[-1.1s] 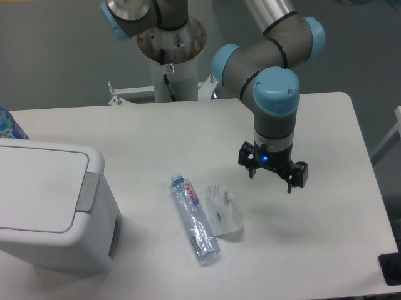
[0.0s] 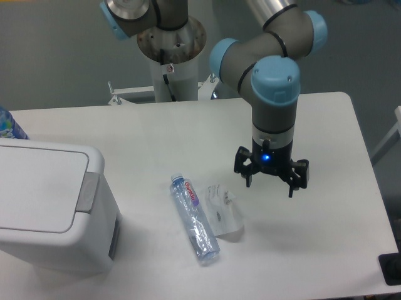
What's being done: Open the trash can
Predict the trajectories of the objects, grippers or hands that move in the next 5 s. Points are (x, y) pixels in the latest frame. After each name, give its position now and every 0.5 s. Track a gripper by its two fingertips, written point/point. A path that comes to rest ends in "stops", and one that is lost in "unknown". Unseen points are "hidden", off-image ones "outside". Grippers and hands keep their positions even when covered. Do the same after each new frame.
gripper: (291, 196)/(252, 184) (271, 207)/(224, 204) (224, 223)/(174, 214) (192, 227)/(140, 215) (167, 218)/(115, 210) (150, 220)/(99, 213) (139, 211)/(89, 203) stops

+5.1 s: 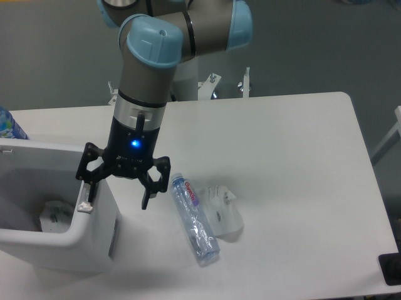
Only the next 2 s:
gripper: (139, 212)/(90, 205) (138, 211)/(89, 204) (177, 214)/(127, 205) (220, 216)/(173, 205) (288, 202)/(246, 193)

